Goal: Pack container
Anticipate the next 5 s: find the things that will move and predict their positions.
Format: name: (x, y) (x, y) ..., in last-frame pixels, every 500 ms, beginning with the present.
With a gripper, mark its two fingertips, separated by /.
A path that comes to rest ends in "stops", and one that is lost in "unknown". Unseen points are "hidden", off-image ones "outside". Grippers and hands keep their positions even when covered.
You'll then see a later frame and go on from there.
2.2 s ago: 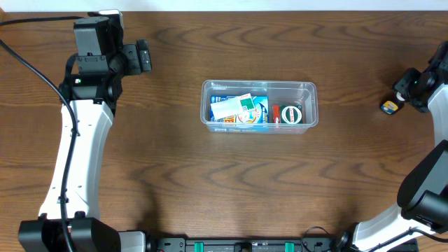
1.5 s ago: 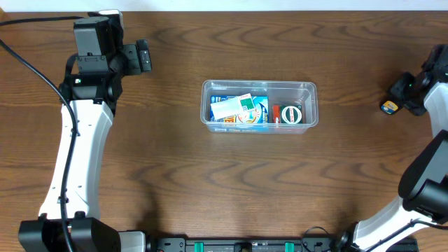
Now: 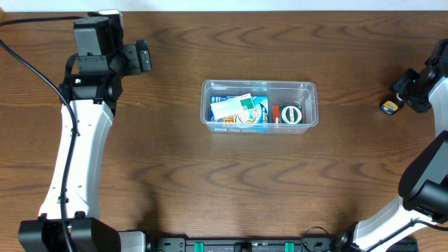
small dark bottle with white cap: (392, 104) (390, 96) (388, 88) (386, 80) (331, 51) (302, 60) (293, 72) (294, 83) (294, 88) (293, 92) (293, 94)
robot's right gripper: (397, 88)/(411, 100) (399, 91)/(409, 99) (401, 93)/(407, 99) (392, 66)/(400, 70) (333, 37)/(344, 38) (302, 43)/(314, 43) (293, 58)/(304, 59) (294, 71)/(305, 71) (290, 78)/(301, 78) (289, 82)/(301, 82) (290, 82)/(304, 82)

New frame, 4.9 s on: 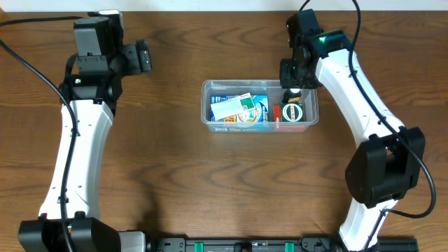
robot's right gripper: (288, 83)/(302, 83) (317, 69)/(345, 71) (387, 168)/(440, 167) outside outside outside outside outside outside (333, 165)/(371, 152) (303, 153)/(333, 138)

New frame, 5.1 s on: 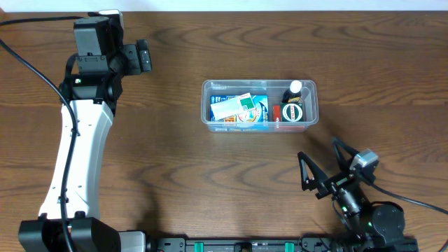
robot's left gripper: (103, 47)/(143, 46) (103, 47)/(143, 46) (103, 47)/(143, 46) (103, 47)/(143, 46) (103, 47)/(143, 46) (103, 47)/(143, 46) (103, 47)/(143, 46) (103, 47)/(143, 46) (101, 101)/(142, 99) (111, 135)/(149, 132) (120, 143)/(156, 142)
robot's right gripper: (301, 153)/(331, 139) (298, 152)/(326, 141) (298, 152)/(326, 142) (299, 152)/(327, 142) (320, 143)/(356, 137) stops

